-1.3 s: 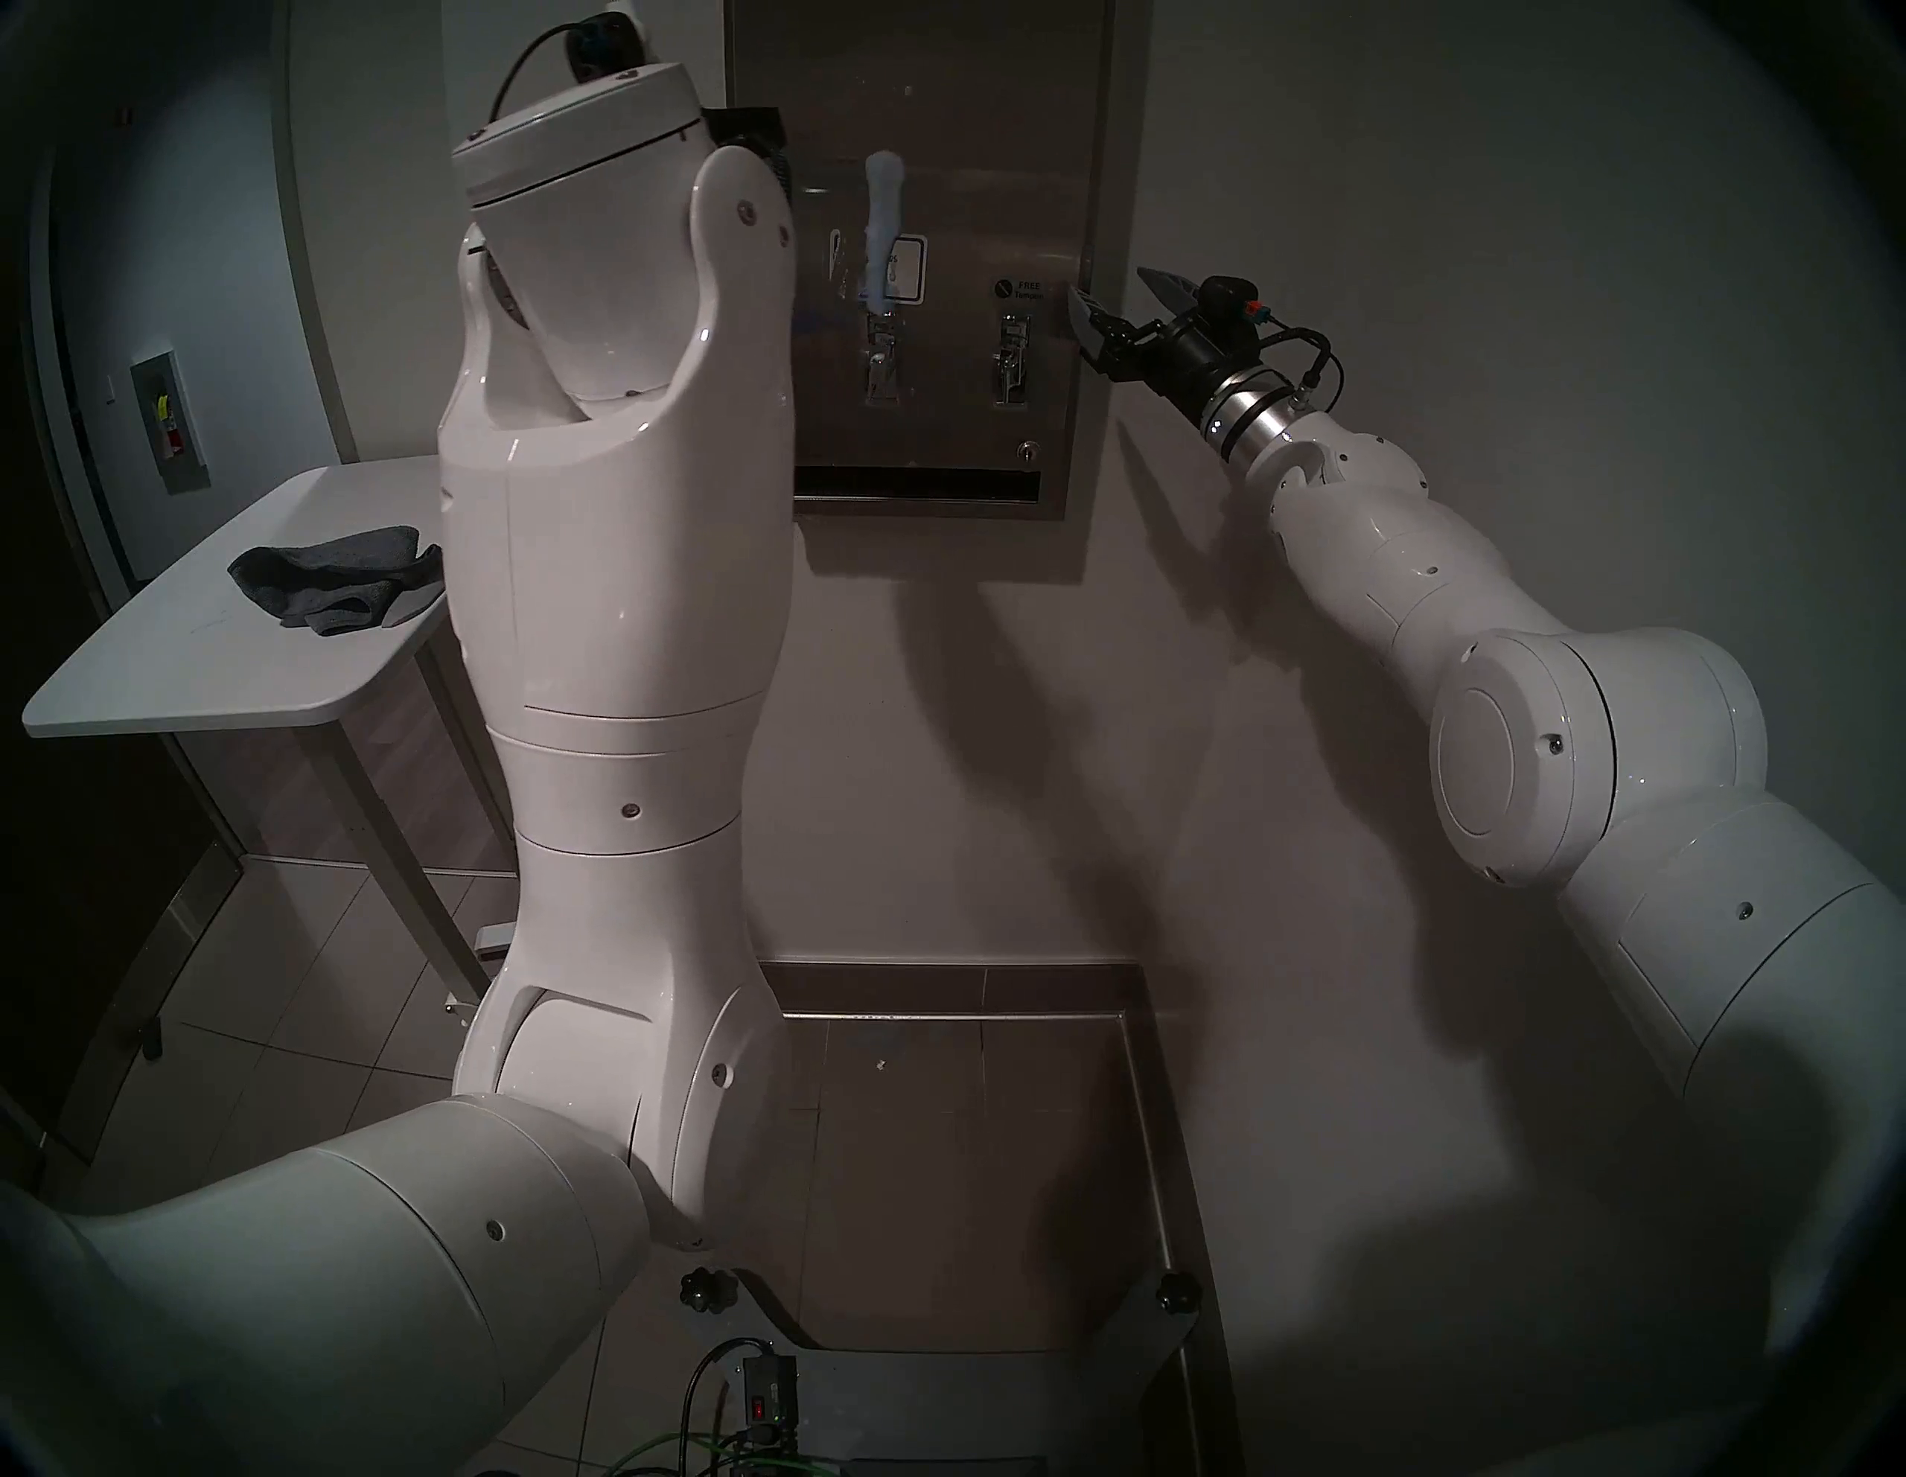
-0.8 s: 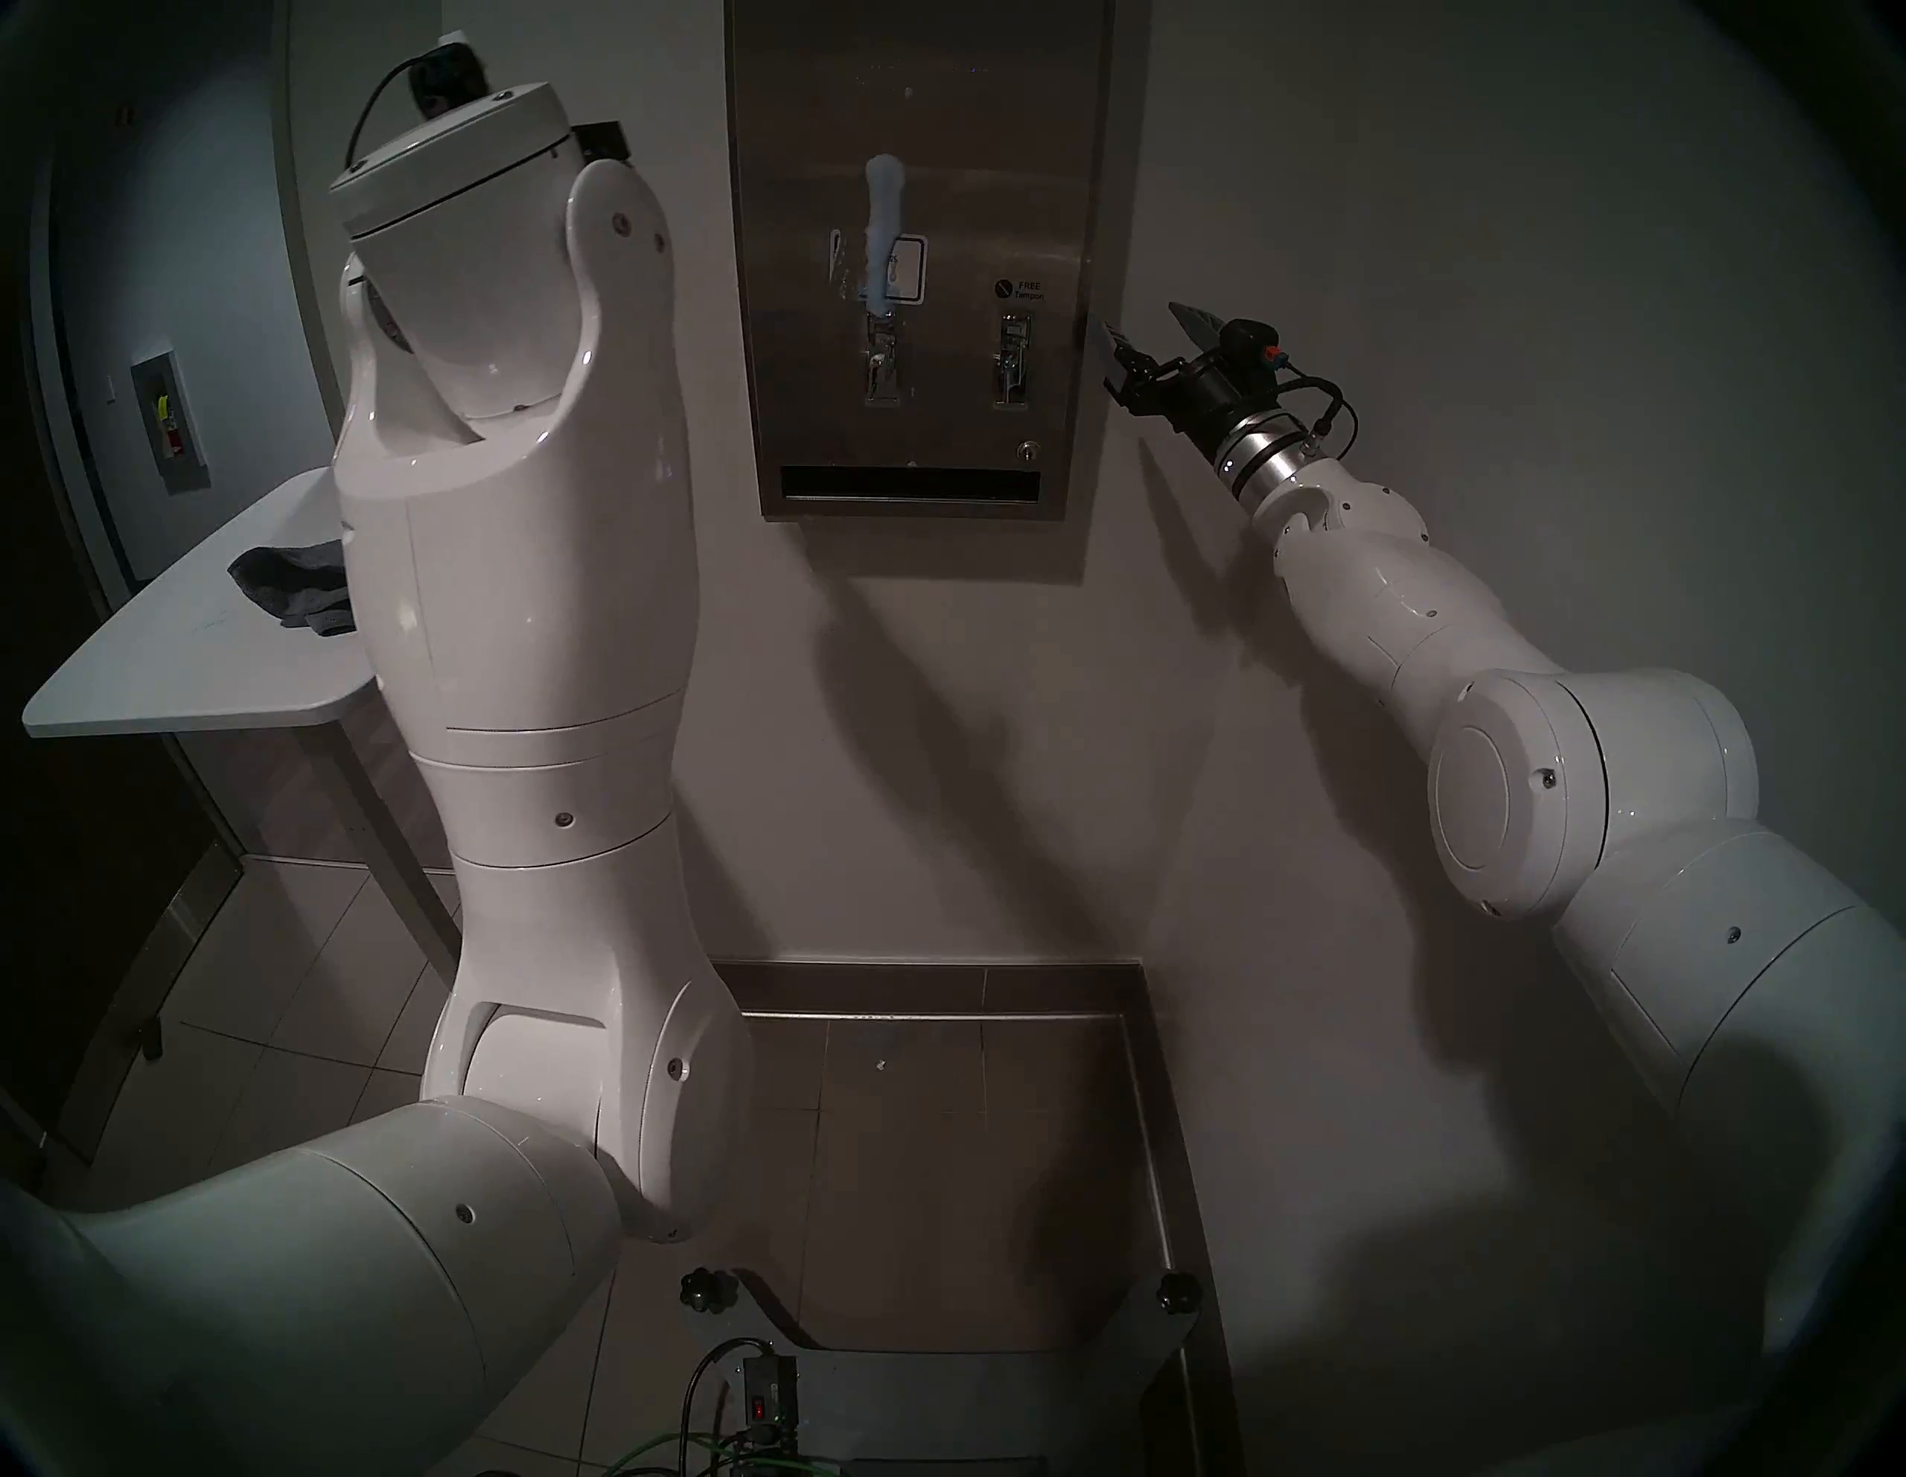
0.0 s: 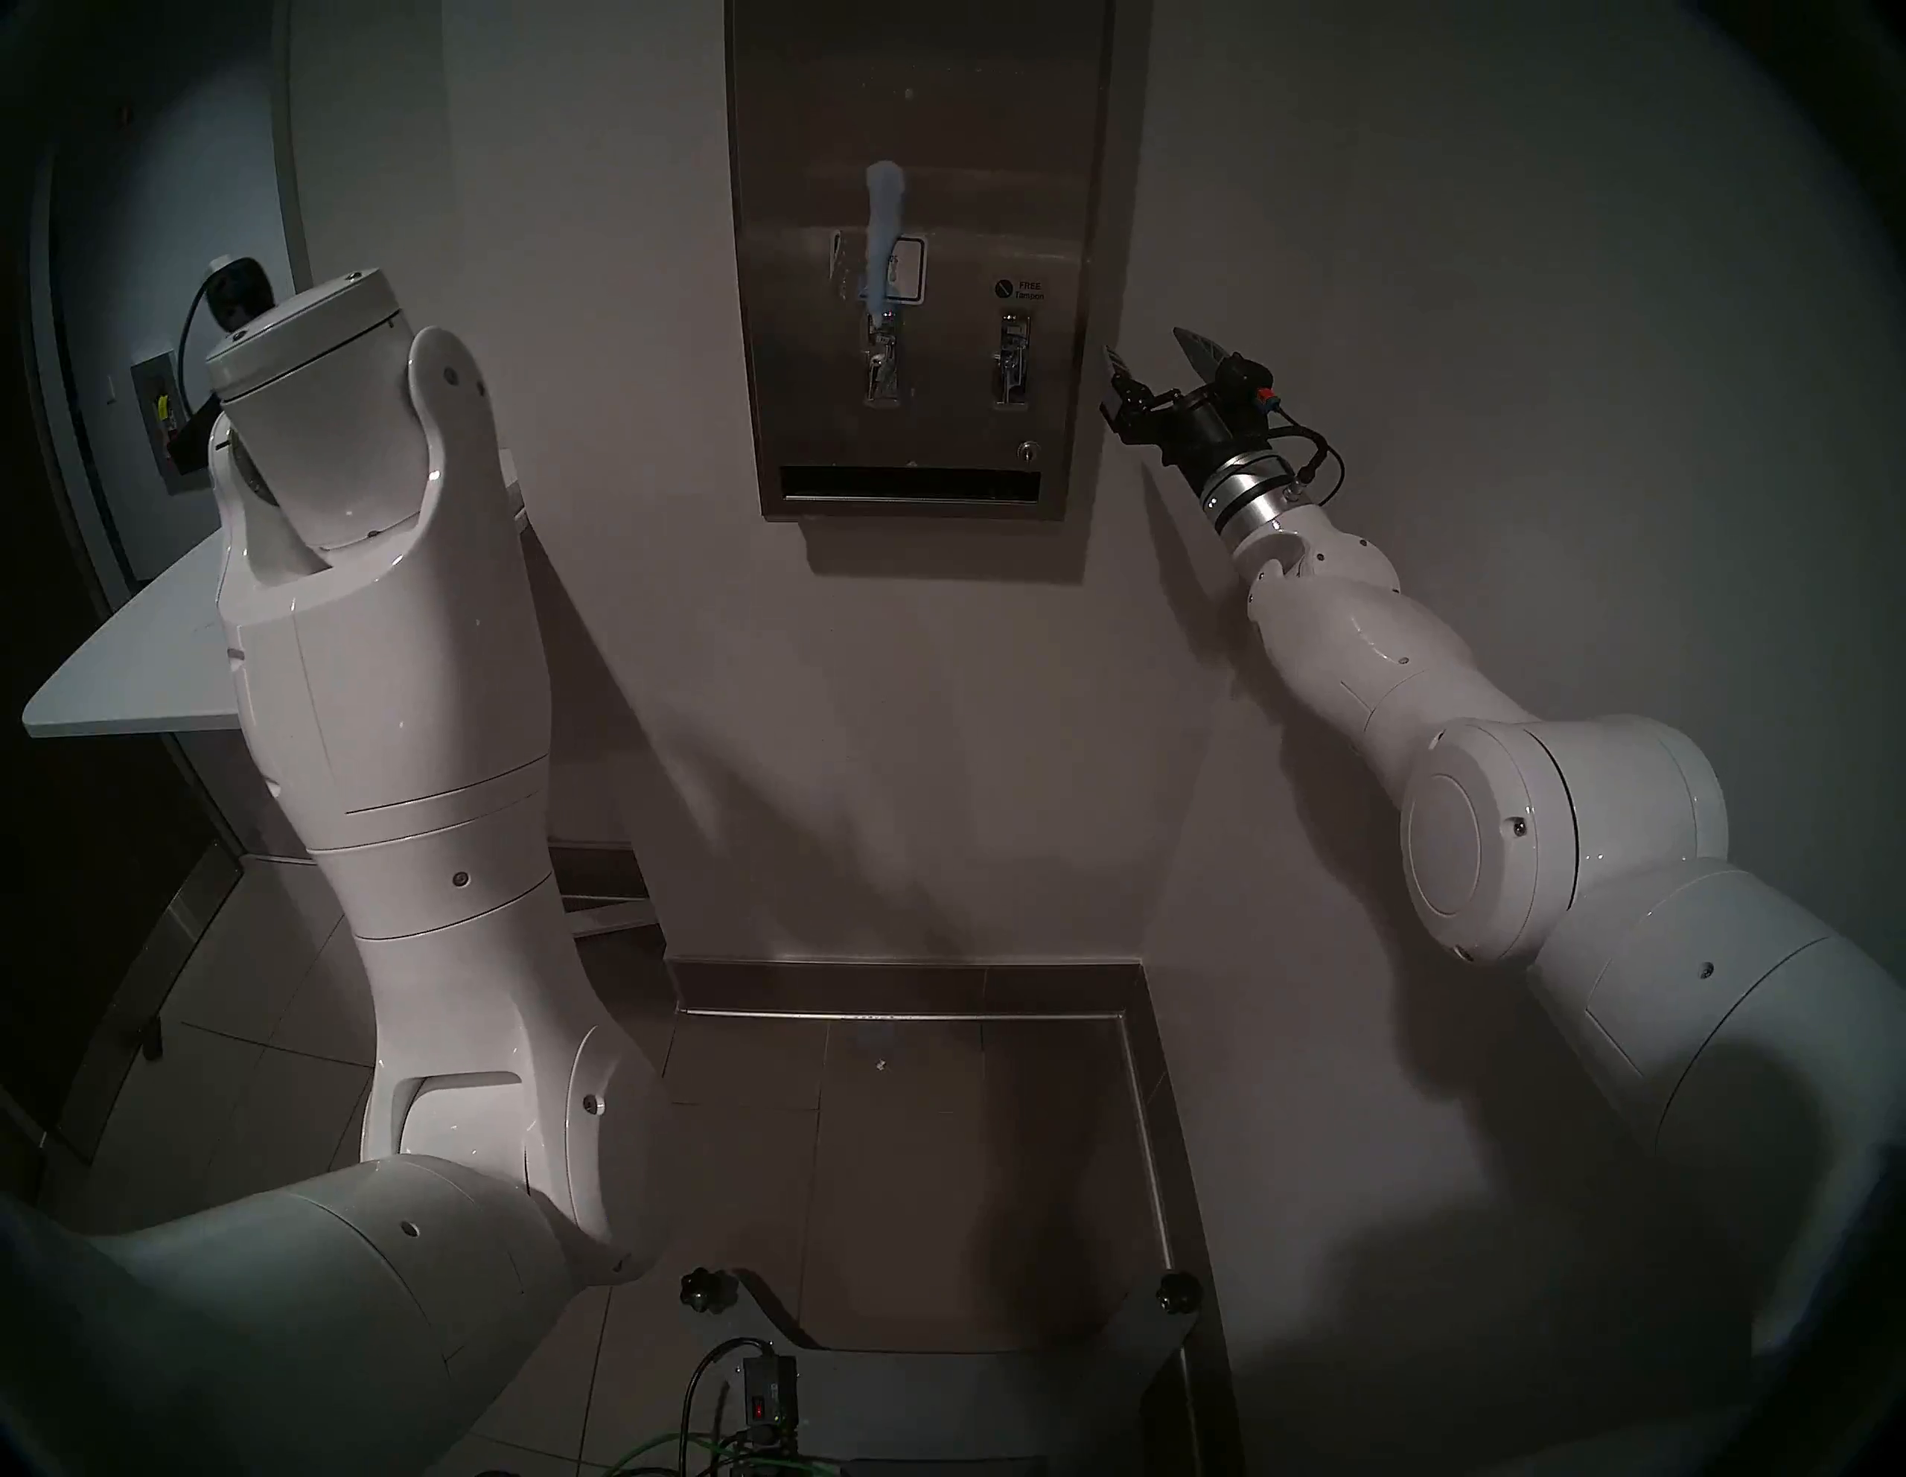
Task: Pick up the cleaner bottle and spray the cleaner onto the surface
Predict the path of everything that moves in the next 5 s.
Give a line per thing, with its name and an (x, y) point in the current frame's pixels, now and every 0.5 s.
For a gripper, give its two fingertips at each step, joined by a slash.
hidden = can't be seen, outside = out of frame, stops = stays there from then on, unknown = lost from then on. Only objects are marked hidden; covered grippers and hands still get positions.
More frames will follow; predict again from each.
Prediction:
clear spray bottle with blue cleaner: (295, 459) (233, 520) (226, 539) (228, 539) (235, 541) (241, 542) (241, 542) hidden hidden hidden hidden
robot's left gripper: (245, 386)/(279, 365) (170, 455)/(197, 432) (163, 474)/(191, 453) (165, 474)/(193, 453) (176, 479)/(206, 461) (170, 469)/(198, 453) (178, 463)/(206, 449) (218, 437)/(249, 427) (226, 429)/(257, 420) (181, 430)/(214, 417) (159, 413)/(225, 372)
robot's right gripper: (1198, 354)/(1129, 368) (1192, 361)/(1120, 372) (1207, 349)/(1133, 358) (1221, 343)/(1143, 350) (1230, 339)/(1150, 345) (1236, 338)/(1154, 344) (1244, 335)/(1160, 340) (1254, 333)/(1168, 337) (1261, 331)/(1173, 334) (1269, 330)/(1179, 331) (1274, 344)/(1183, 345)

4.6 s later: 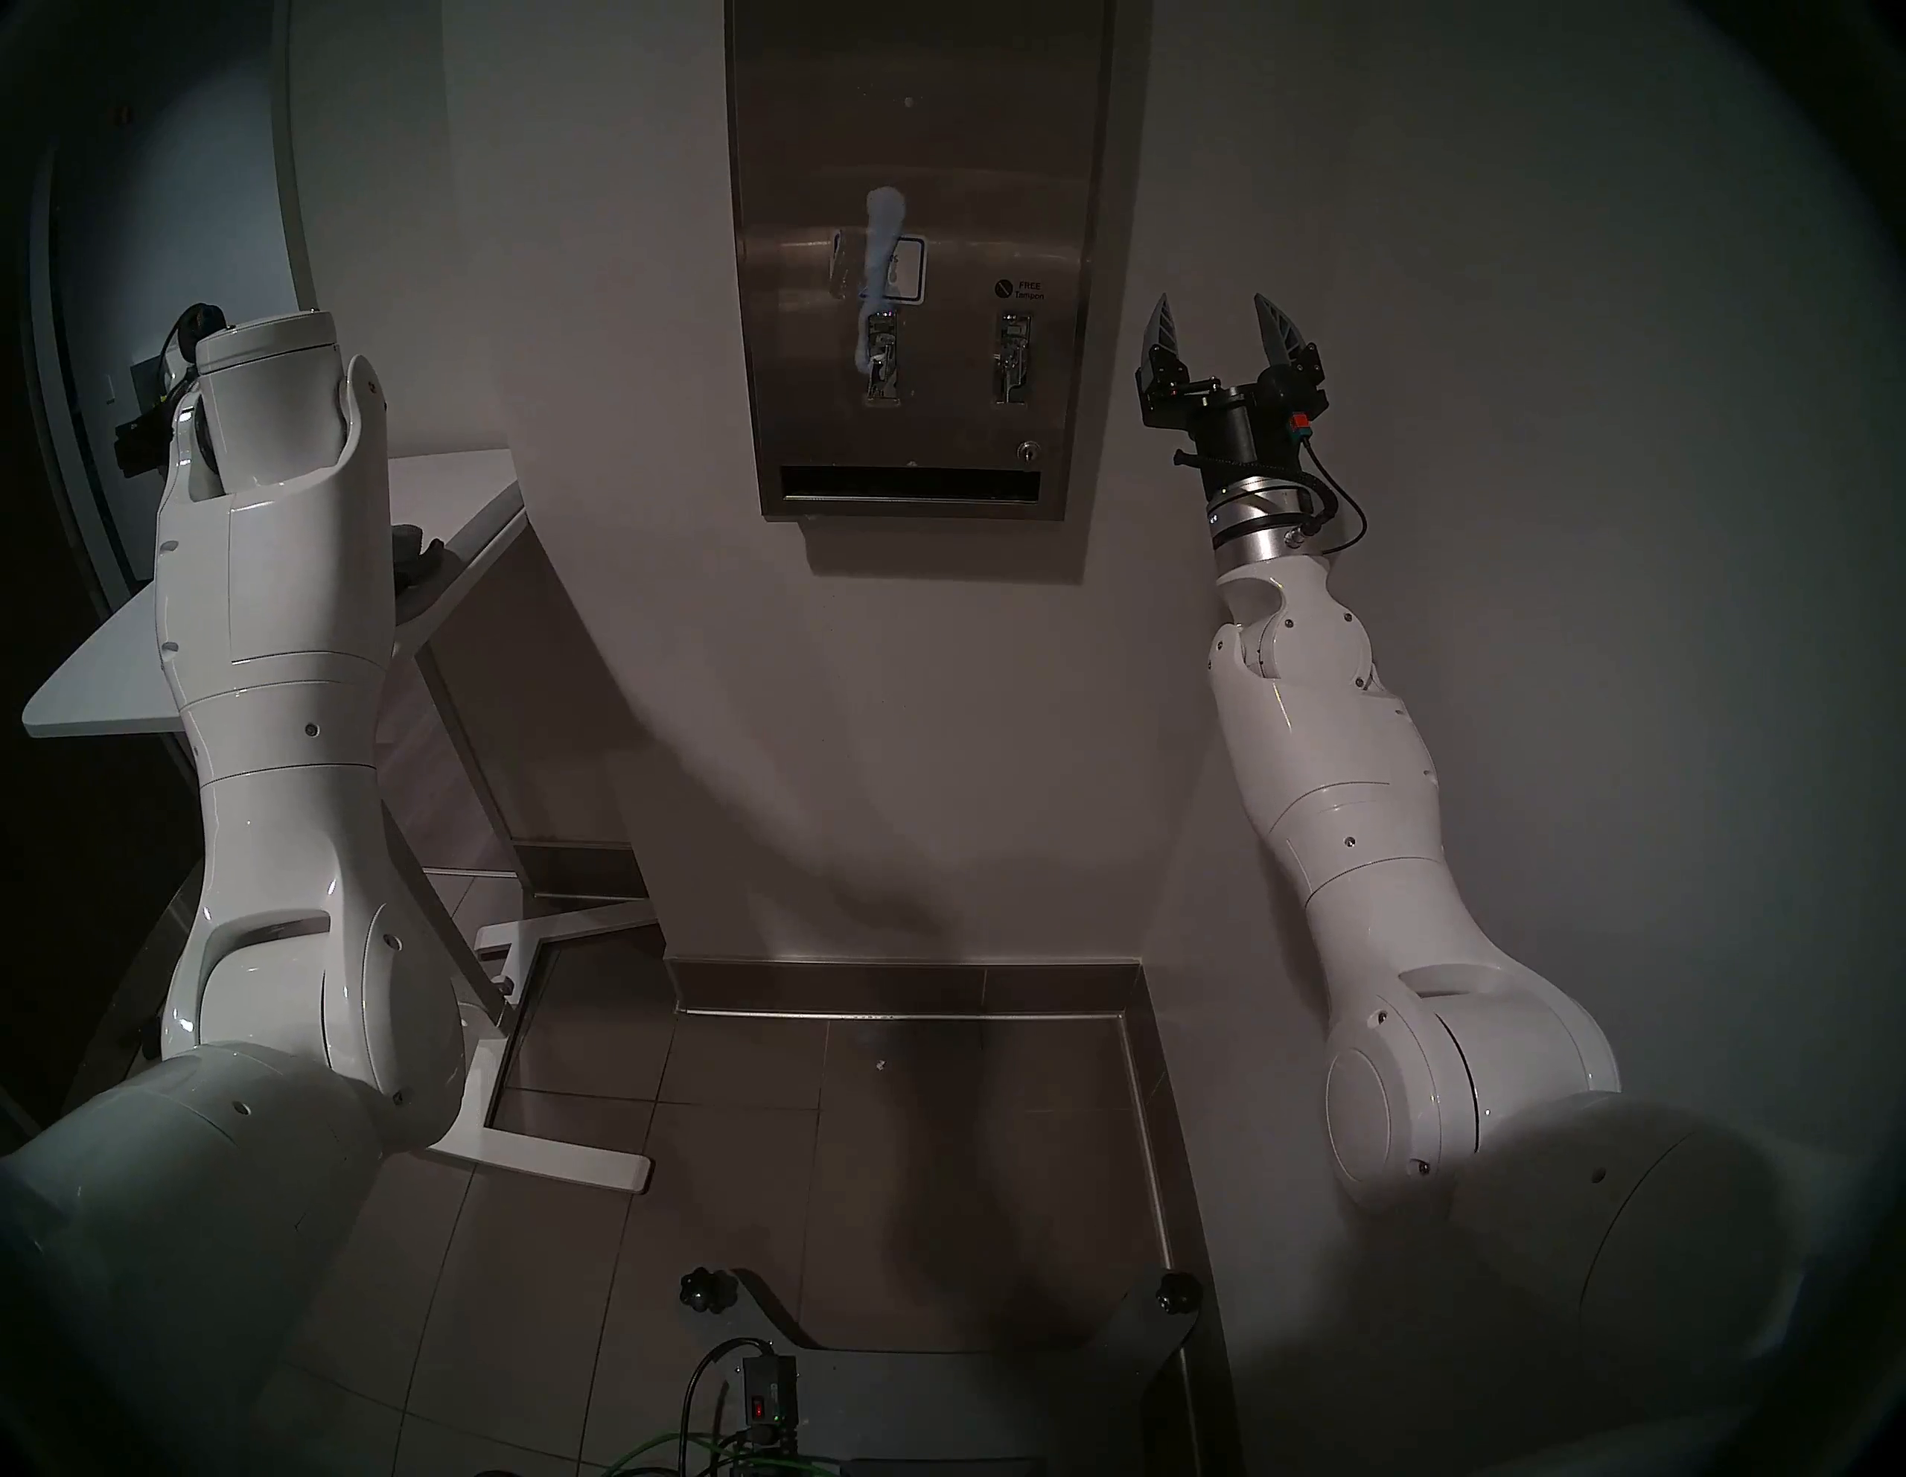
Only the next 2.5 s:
robot's left gripper: (159, 438)/(232, 404) (165, 394)/(223, 346) outside outside/(529, 1) (605, 146)/(729, 142) (540, 306)/(662, 293)
robot's right gripper: (1269, 334)/(1179, 335) (1275, 346)/(1184, 346) (1280, 355)/(1187, 354) (1286, 359)/(1192, 357) (1293, 371)/(1197, 369) (1296, 387)/(1199, 386)

